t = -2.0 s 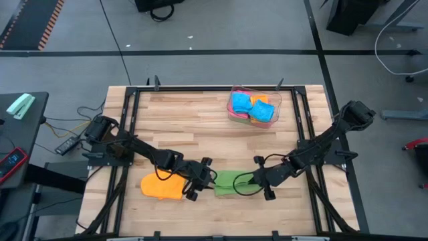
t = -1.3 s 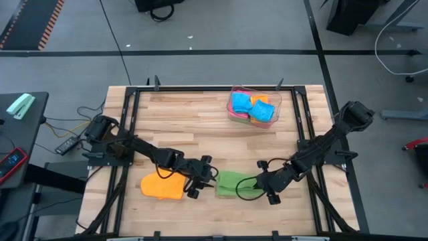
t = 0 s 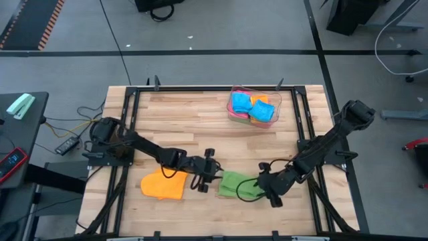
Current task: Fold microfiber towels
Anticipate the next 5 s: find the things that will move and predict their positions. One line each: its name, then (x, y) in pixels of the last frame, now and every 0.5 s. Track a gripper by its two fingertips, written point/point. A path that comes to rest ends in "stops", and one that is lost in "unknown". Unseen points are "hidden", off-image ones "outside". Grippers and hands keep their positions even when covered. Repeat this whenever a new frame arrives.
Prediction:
robot's left gripper: (223, 172)/(222, 179) (223, 181)/(222, 186) (221, 185)/(220, 190) (219, 198)/(217, 202) (219, 191)/(215, 196) (221, 183)/(216, 188) (222, 184)/(217, 188) (226, 189)/(222, 191) (223, 190)/(222, 190) (223, 196)/(223, 196) (223, 196)/(223, 197)
robot's right gripper: (257, 196)/(255, 187) (250, 185)/(250, 176) (245, 184)/(245, 174) (241, 187)/(242, 178) (243, 191)/(243, 182) (242, 188)/(243, 180) (239, 192)/(241, 183) (239, 197)/(241, 187) (242, 200)/(243, 190) (249, 199)/(251, 190) (238, 188)/(241, 180)

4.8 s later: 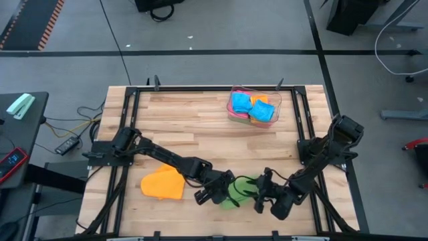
green microfiber towel: (240, 192) (237, 195) (238, 195) (238, 195) (239, 195) (238, 196) (235, 200) (236, 200) (238, 200) stops
robot's left gripper: (224, 196)/(224, 196) (222, 197)/(221, 197) (223, 195)/(220, 197) (223, 195)/(216, 200) (223, 195)/(219, 197) (221, 197)/(221, 198) (217, 200)/(216, 201) (223, 201)/(222, 201) (229, 200)/(228, 200) stops
robot's right gripper: (244, 190)/(247, 182) (236, 184)/(239, 177) (235, 186)/(238, 181) (236, 187)/(239, 182) (237, 188)/(239, 183) (238, 190)/(240, 185) (240, 194)/(242, 189) (234, 198)/(236, 193) (235, 200)/(237, 195) (247, 190)/(249, 184) (254, 193)/(257, 188)

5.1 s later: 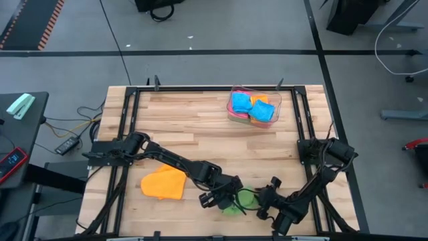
robot's left gripper: (229, 200)/(227, 201) (235, 199)/(234, 200) (241, 198)/(240, 199) (244, 194)/(242, 195) (250, 191)/(245, 195) (250, 190)/(247, 194) (236, 190)/(233, 193) (221, 199)/(218, 202) (235, 198)/(232, 202) (231, 207)/(228, 211) (233, 204)/(230, 208)
robot's right gripper: (253, 193)/(256, 188) (252, 195)/(254, 190) (252, 195)/(254, 190) (252, 195)/(254, 190) (252, 195)/(254, 190) (252, 195)/(254, 190) (252, 195)/(254, 190) (255, 196)/(257, 191) (256, 200)/(260, 194) (246, 196)/(253, 188) (248, 201)/(254, 195)

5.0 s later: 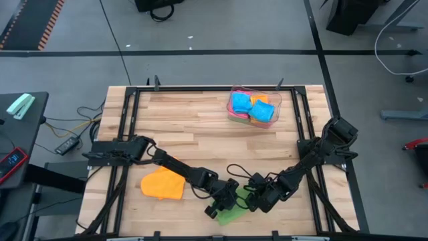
green microfiber towel: (234, 206) (236, 204) (243, 195) (246, 190) (246, 188) (248, 187) (248, 187) (247, 184) (243, 184) (241, 183) (240, 183)
robot's left gripper: (233, 204)/(230, 208) (238, 201)/(236, 206) (241, 203)/(238, 207) (240, 201)/(238, 205) (234, 209)/(232, 212) (237, 205)/(237, 207) (240, 196)/(239, 197) stops
robot's right gripper: (248, 201)/(254, 195) (251, 198)/(252, 198) (269, 181)/(269, 181) (267, 174)/(267, 174) (265, 173)/(265, 172) (265, 174)/(265, 174) (263, 174)/(263, 173) (257, 174)/(257, 173) (248, 179)/(249, 178) (244, 186)/(244, 184) (242, 191)/(244, 185)

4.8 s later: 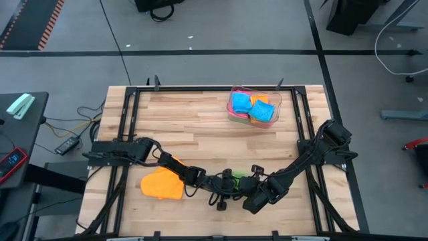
robot's right gripper: (243, 188)/(244, 185) (242, 196)/(245, 185) (245, 193)/(248, 181) (248, 178)/(252, 167) (238, 188)/(241, 177) (242, 185)/(246, 174) (241, 185)/(245, 174) (240, 183)/(245, 172) (240, 184)/(245, 174) (239, 183)/(244, 173) (242, 189)/(247, 180)

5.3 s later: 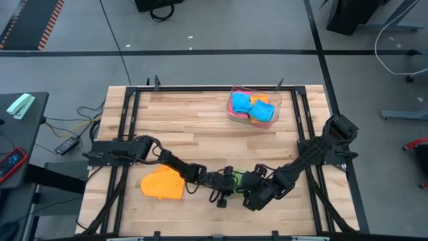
robot's right gripper: (242, 192)/(245, 182) (238, 184)/(242, 174) (240, 182)/(244, 172) (242, 182)/(246, 172) (248, 181)/(252, 172) (247, 178)/(251, 169) (240, 184)/(243, 175) (239, 184)/(242, 176) (239, 183)/(242, 174) (241, 180)/(245, 172) (239, 185)/(243, 176)

